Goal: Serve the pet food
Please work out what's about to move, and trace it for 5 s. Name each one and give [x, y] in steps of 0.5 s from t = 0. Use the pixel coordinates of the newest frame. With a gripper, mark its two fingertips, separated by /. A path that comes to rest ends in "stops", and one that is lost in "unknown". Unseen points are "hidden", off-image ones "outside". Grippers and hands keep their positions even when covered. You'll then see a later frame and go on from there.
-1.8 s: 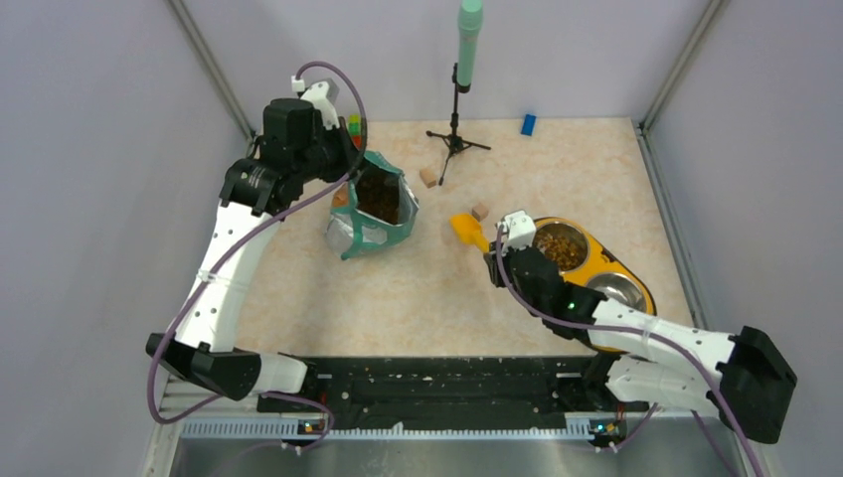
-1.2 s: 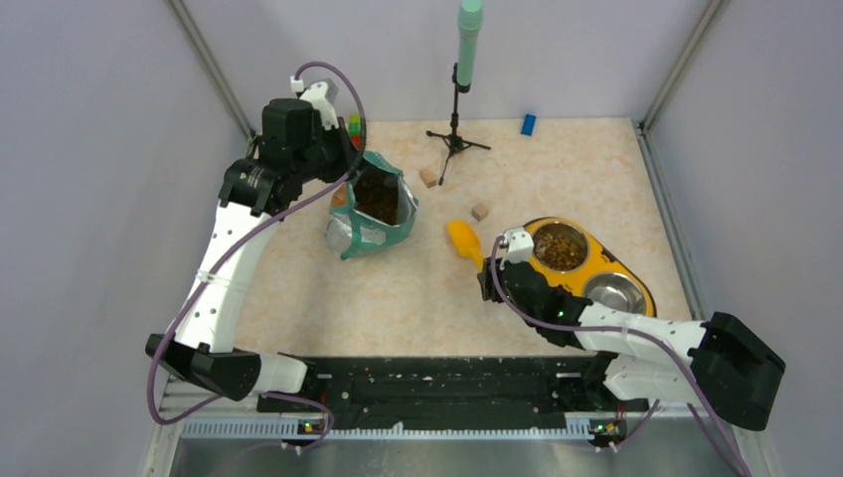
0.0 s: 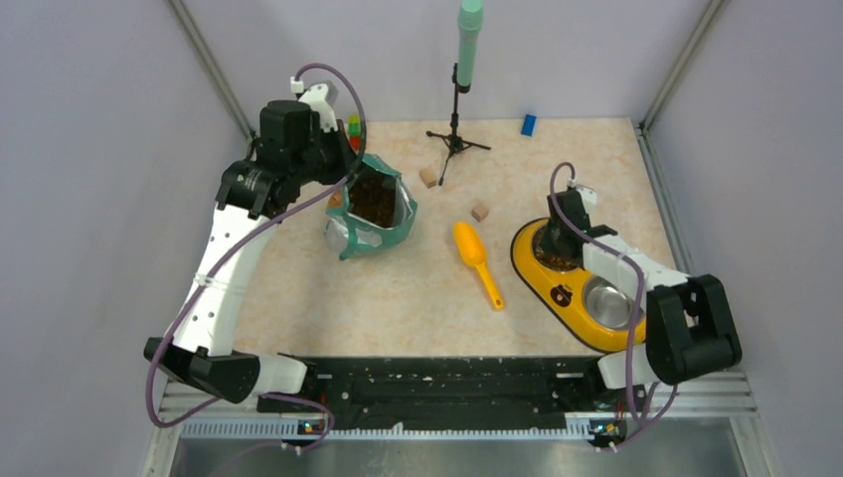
green pet food bag: [370, 208] [370, 209] [365, 211] [364, 209] [364, 206] [374, 209] [387, 214] stops
yellow double pet bowl: [584, 285] [576, 282] [556, 249] [557, 238] [557, 230] stops
robot's left gripper: [363, 165]/[363, 165] [360, 167]/[360, 167] [352, 167]/[352, 167] [349, 164]/[349, 164] [351, 155]/[351, 155] [370, 160]/[370, 160] [393, 164]/[393, 164] stops
robot's right gripper: [547, 243]/[547, 243] [541, 233]/[541, 233] [536, 198]/[536, 198] [535, 175]/[536, 175] [510, 192]/[526, 193] [489, 294]/[506, 286] [488, 291]/[507, 283] [482, 301]/[501, 293] [495, 302]/[497, 302] [489, 305]/[505, 301] [487, 298]/[497, 296]

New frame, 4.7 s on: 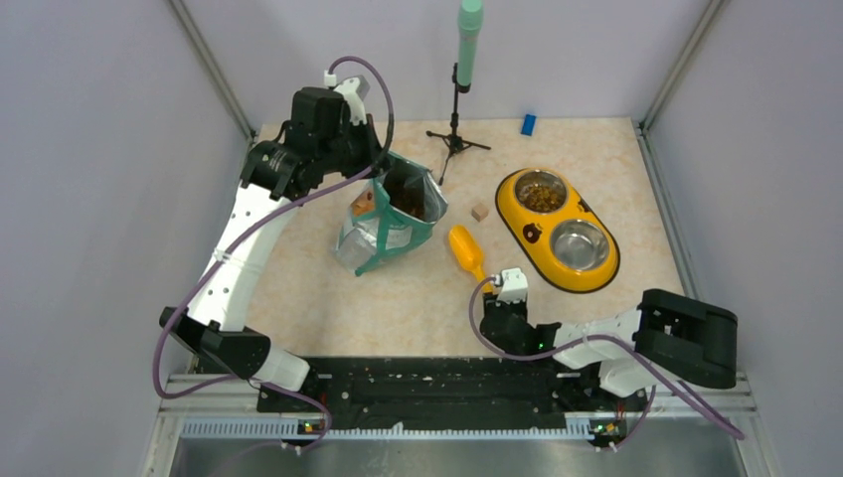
green pet food bag: [389, 215] [387, 216] [387, 217] [388, 218] [387, 217] [386, 217] [385, 218] [383, 223] [388, 232] [393, 241] [392, 246]
yellow plastic scoop: [473, 262] [483, 257] [482, 255] [478, 252] [484, 249] [481, 248] [478, 200] [454, 227] [444, 238] [437, 252] [435, 265]
robot's left gripper: [393, 166]/[393, 166] [389, 168]/[389, 168] [389, 170]/[389, 170] [391, 172]/[391, 172] [388, 169]/[388, 169] [386, 167]/[386, 167] [384, 169]/[384, 169] [384, 174]/[384, 174] [393, 185]/[393, 185] [410, 206]/[410, 206] [427, 231]/[427, 231]
robot's right gripper: [488, 302]/[504, 299] [487, 298]/[496, 297] [485, 295]/[494, 293] [485, 287]/[491, 285] [499, 294]/[506, 292] [491, 287]/[498, 285] [516, 231]/[522, 228] [488, 266]/[494, 262] [469, 263]/[476, 260] [458, 273]/[466, 271] [454, 295]/[461, 293]

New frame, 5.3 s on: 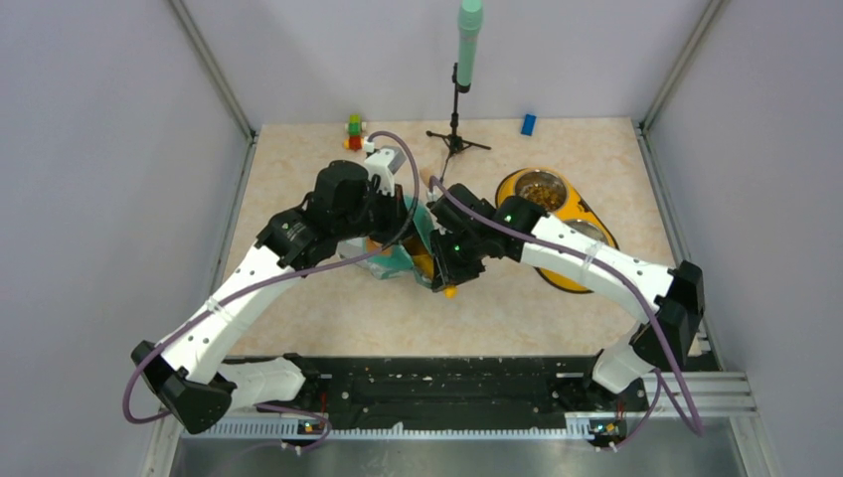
green pet food bag: [391, 242] [392, 241] [389, 236] [386, 231] [387, 232] [391, 234] [395, 235] [394, 233] [391, 230] stops
yellow plastic scoop: [428, 264] [428, 261] [426, 258] [424, 256] [426, 253] [428, 252] [431, 254] [440, 253] [458, 255] [484, 251] [525, 237]
robot's left gripper: [420, 228]/[420, 228] [418, 234]/[418, 234] [423, 232]/[423, 232] [423, 231]/[423, 231] [421, 230]/[421, 230] [413, 225]/[413, 225] [409, 220]/[409, 220] [406, 214]/[406, 214] [408, 208]/[408, 208] [400, 196]/[400, 196] [398, 190]/[398, 190]
robot's right gripper: [438, 286]/[445, 284] [441, 279]/[447, 278] [442, 283]/[449, 282] [430, 274]/[437, 273] [425, 264]/[431, 263] [440, 270]/[445, 267] [449, 276]/[454, 271] [473, 284]/[478, 279] [493, 290]/[498, 284] [521, 291]/[527, 286] [548, 274]/[556, 272]

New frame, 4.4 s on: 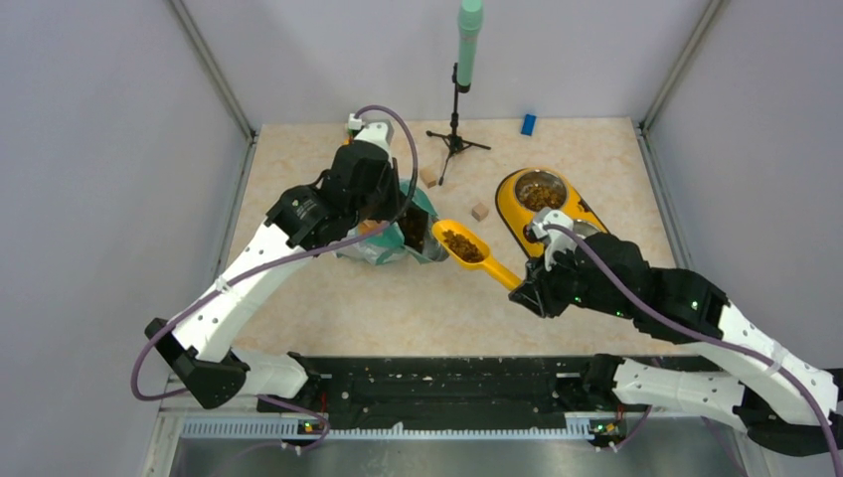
yellow plastic scoop: [476, 254] [516, 240] [556, 236] [566, 245] [576, 254] [584, 257] [587, 259] [589, 262] [586, 254] [563, 244] [515, 244]
robot's left gripper: [402, 199]/[402, 199] [398, 190]/[398, 190] [401, 189]/[401, 189] [395, 194]/[395, 194] [393, 197]/[393, 197] [393, 198]/[393, 198] [393, 198]/[393, 198] [394, 197]/[394, 197] [394, 197]/[394, 197] [392, 194]/[392, 194] [388, 187]/[388, 187]
robot's right gripper: [513, 291]/[519, 285] [549, 278]/[557, 275] [564, 274]/[572, 274] [572, 269]/[579, 270] [583, 282]/[590, 284] [588, 267]/[595, 269] [593, 264]/[601, 266] [592, 278]/[599, 281] [590, 280]/[597, 282] [555, 257]/[562, 258] [519, 248]/[524, 246]

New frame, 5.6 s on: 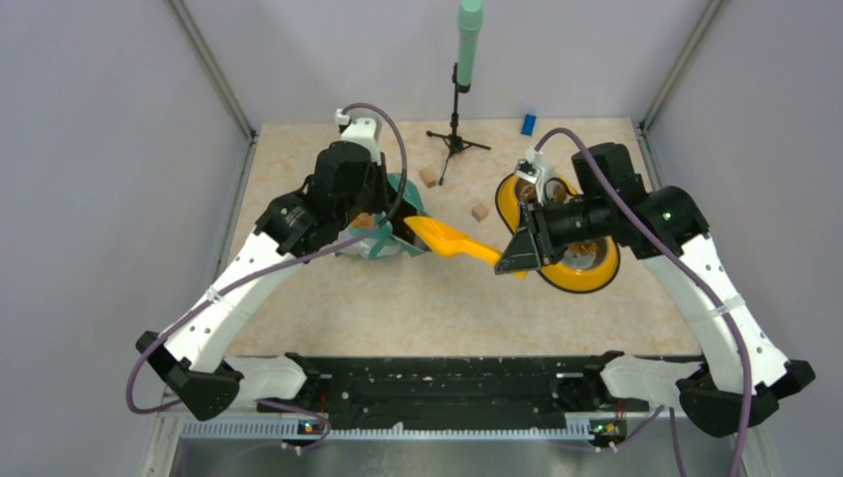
yellow plastic scoop: [458, 244] [442, 255] [426, 254] [412, 248] [407, 246] [409, 249] [414, 251] [423, 251] [436, 254] [453, 260] [487, 253]
robot's left gripper: [389, 186]/[389, 186] [400, 208]/[400, 208] [406, 217]/[406, 217] [406, 220]/[406, 220] [400, 231]/[400, 231] [395, 231]/[395, 231] [390, 224]/[390, 224] [389, 214]/[389, 214] [387, 209]/[387, 209] [391, 204]/[391, 204] [394, 197]/[394, 197]
robot's right gripper: [497, 268]/[501, 265] [478, 273]/[484, 272] [441, 271]/[448, 270] [421, 261]/[428, 259] [410, 258]/[416, 256] [419, 259]/[424, 257] [431, 270]/[436, 266] [447, 276]/[451, 271] [470, 281]/[474, 275] [493, 288]/[498, 283] [519, 287]/[525, 283]

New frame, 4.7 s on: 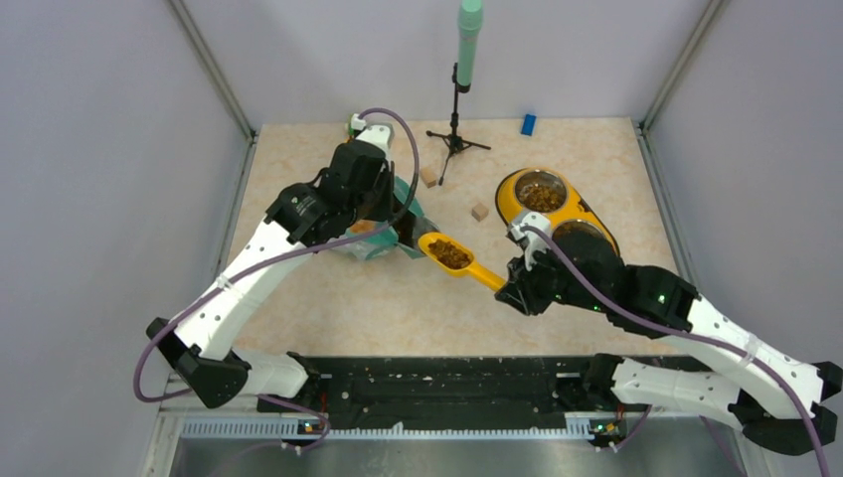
green pet food bag: [382, 223] [383, 220] [381, 219] [376, 223] [368, 230] [365, 232] [363, 234] [362, 235] [362, 235] [356, 234] [350, 237]
yellow plastic scoop: [461, 262] [505, 250] [550, 250] [577, 259] [576, 265] [577, 266] [579, 266] [582, 264] [585, 257] [563, 236] [519, 213]
robot's left gripper: [392, 201]/[392, 201] [392, 194]/[392, 194] [388, 194]/[388, 194] [380, 200]/[380, 200] [367, 214]/[367, 214] [361, 220]/[361, 220] [357, 224]/[357, 224] [356, 221]/[356, 221] [358, 216]/[358, 216] [352, 206]/[352, 206] [340, 200]/[340, 200]
robot's right gripper: [499, 290]/[505, 285] [534, 282]/[541, 278] [560, 282]/[569, 281] [581, 287]/[589, 288] [579, 287]/[587, 288] [583, 280]/[591, 281] [583, 274]/[591, 276] [587, 274]/[595, 276] [586, 262]/[595, 264] [582, 240]/[590, 242] [492, 251]/[498, 249]

